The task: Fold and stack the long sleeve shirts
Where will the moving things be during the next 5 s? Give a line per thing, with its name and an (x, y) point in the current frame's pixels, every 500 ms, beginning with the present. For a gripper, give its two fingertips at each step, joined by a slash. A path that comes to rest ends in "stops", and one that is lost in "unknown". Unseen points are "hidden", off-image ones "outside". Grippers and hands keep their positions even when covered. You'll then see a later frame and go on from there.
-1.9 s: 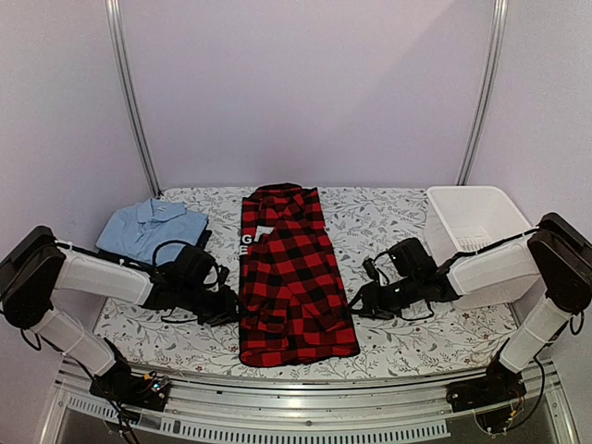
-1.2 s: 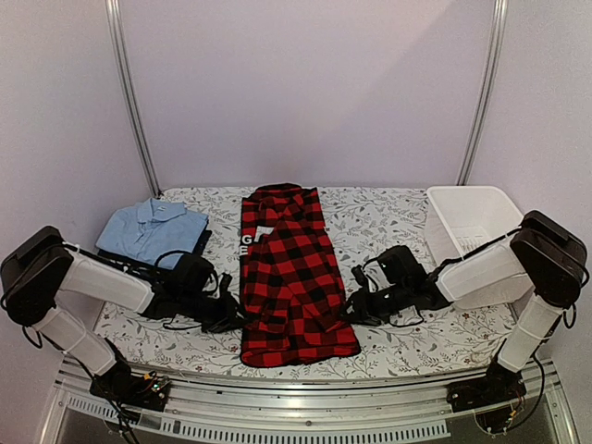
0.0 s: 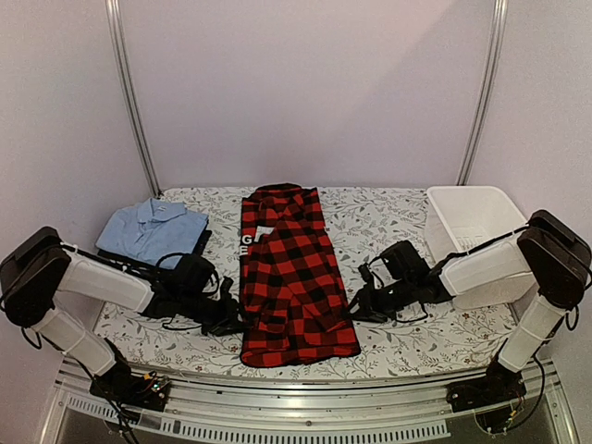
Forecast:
red and black plaid shirt: (290, 280) (290, 280) (290, 280) (287, 275) (283, 269) (279, 263) stops
robot's left gripper: (246, 329)/(253, 324) (241, 331)/(250, 326) (247, 328)/(250, 326) (238, 340)/(238, 339) (237, 324)/(237, 324) (238, 286)/(238, 286) (232, 281)/(241, 274) (225, 278)/(235, 271) (225, 293)/(235, 287) (222, 291)/(232, 285) (219, 299)/(229, 293)
robot's right gripper: (344, 315)/(353, 318) (344, 319)/(350, 321) (345, 321)/(349, 322) (344, 330)/(344, 330) (327, 299)/(327, 299) (321, 278)/(321, 278) (319, 277)/(328, 281) (322, 267)/(333, 269) (310, 281)/(315, 280) (300, 270)/(307, 270) (289, 248)/(306, 247)

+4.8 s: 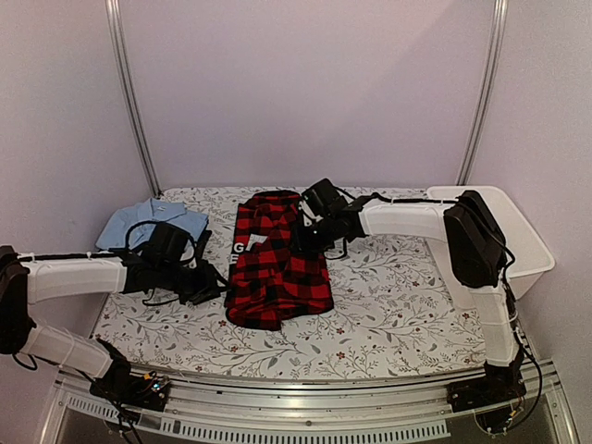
robot's left gripper: (221, 294)/(231, 287) (219, 310)/(229, 303) (224, 314)/(235, 307) (233, 314)/(239, 310) (233, 311)/(234, 310) (235, 300)/(236, 299) (237, 256)/(238, 255) (233, 245)/(247, 232) (223, 255)/(237, 244) (228, 286)/(243, 277) (232, 282)/(245, 275)
robot's right gripper: (289, 247)/(302, 247) (310, 267)/(329, 265) (328, 297)/(347, 298) (322, 296)/(336, 299) (323, 300)/(337, 302) (322, 298)/(324, 299) (312, 247)/(312, 247) (309, 230)/(323, 236) (308, 243)/(325, 245) (308, 272)/(324, 273) (308, 275)/(322, 279)

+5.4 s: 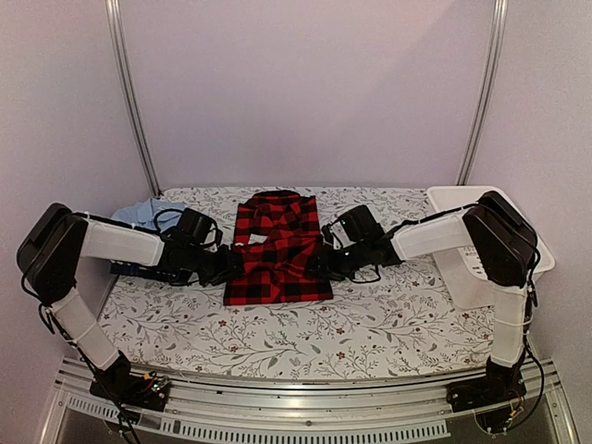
robot's left gripper: (236, 276)/(244, 271) (240, 270)/(240, 269) (241, 266)/(241, 266) (248, 248)/(249, 248) (259, 235)/(260, 234) (256, 225)/(265, 220) (245, 245)/(253, 241) (238, 246)/(243, 243) (233, 232)/(243, 228) (224, 259)/(235, 255) (213, 298)/(224, 293)
robot's right gripper: (308, 271)/(315, 274) (303, 263)/(303, 263) (283, 241)/(284, 242) (280, 228)/(295, 234) (299, 218)/(316, 222) (300, 234)/(311, 236) (298, 241)/(307, 243) (298, 240)/(310, 243) (299, 221)/(312, 223) (277, 247)/(286, 248) (276, 250)/(287, 252)

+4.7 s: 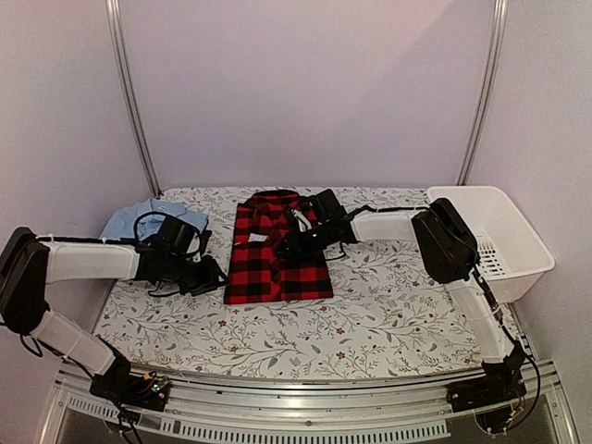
red and black plaid shirt: (278, 251) (278, 250) (278, 250) (278, 250) (278, 250) (278, 250) (278, 250) (285, 263) (284, 257) (287, 250) (299, 279)
robot's left gripper: (218, 286)/(229, 282) (215, 297)/(225, 291) (218, 300)/(227, 296) (220, 303)/(228, 299) (221, 304)/(229, 300) (222, 304)/(230, 300) (230, 303)/(231, 302) (235, 316)/(235, 316) (225, 318)/(225, 318) (239, 225)/(239, 224) (251, 251)/(251, 251)
robot's right gripper: (277, 253)/(285, 255) (283, 245)/(295, 248) (321, 280)/(333, 282) (326, 289)/(338, 290) (326, 295)/(337, 295) (325, 293)/(331, 294) (327, 294)/(330, 294) (341, 313)/(341, 313) (347, 300)/(347, 300) (329, 214)/(329, 214) (336, 249)/(336, 249)

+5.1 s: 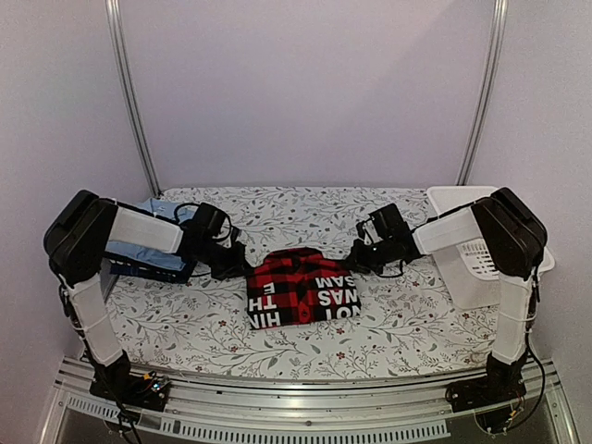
red and black plaid shirt: (302, 290) (305, 306) (304, 301) (302, 299) stops
robot's left gripper: (252, 270)/(252, 270) (249, 272)/(249, 272) (236, 258)/(254, 251) (267, 280)/(275, 278) (290, 314)/(294, 314) (292, 314)/(296, 313) (280, 303)/(284, 303) (264, 318)/(268, 317) (240, 307)/(248, 305) (239, 314)/(251, 311) (248, 308)/(260, 303)
robot's right gripper: (343, 266)/(343, 266) (355, 270)/(355, 270) (346, 250)/(362, 255) (306, 265)/(317, 264) (303, 275)/(312, 274) (301, 269)/(315, 268) (315, 291)/(328, 289) (326, 309)/(339, 308) (334, 266)/(344, 266) (342, 264)/(348, 264) (340, 264)/(347, 265)

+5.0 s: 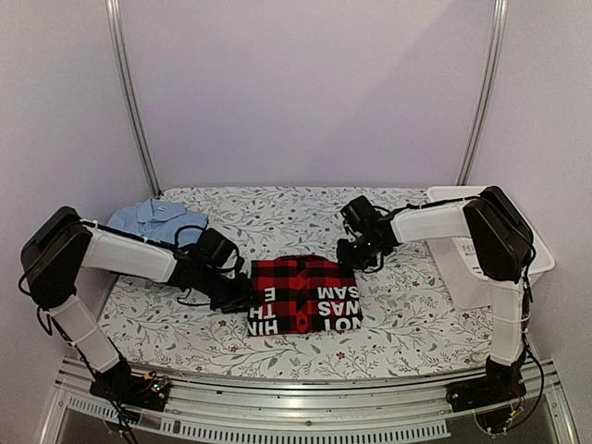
red and black plaid shirt: (303, 296) (303, 295) (293, 295) (277, 293) (262, 286) (246, 272) (229, 260) (220, 255) (239, 240) (278, 234) (314, 269)
robot's left gripper: (248, 308)/(260, 303) (255, 303)/(258, 302) (249, 302)/(250, 302) (231, 286)/(232, 286) (222, 273)/(222, 273) (213, 257)/(213, 257) (213, 231)/(213, 231) (202, 228)/(202, 228) (196, 217)/(196, 217) (330, 240)/(346, 241) (294, 239)/(316, 236)
robot's right gripper: (340, 264)/(347, 265) (339, 264)/(346, 265) (335, 263)/(352, 264) (323, 267)/(335, 267) (315, 304)/(320, 303) (289, 295)/(295, 294) (260, 286)/(266, 286) (256, 283)/(269, 284) (291, 246)/(306, 247) (353, 216)/(371, 219) (370, 245)/(389, 248)

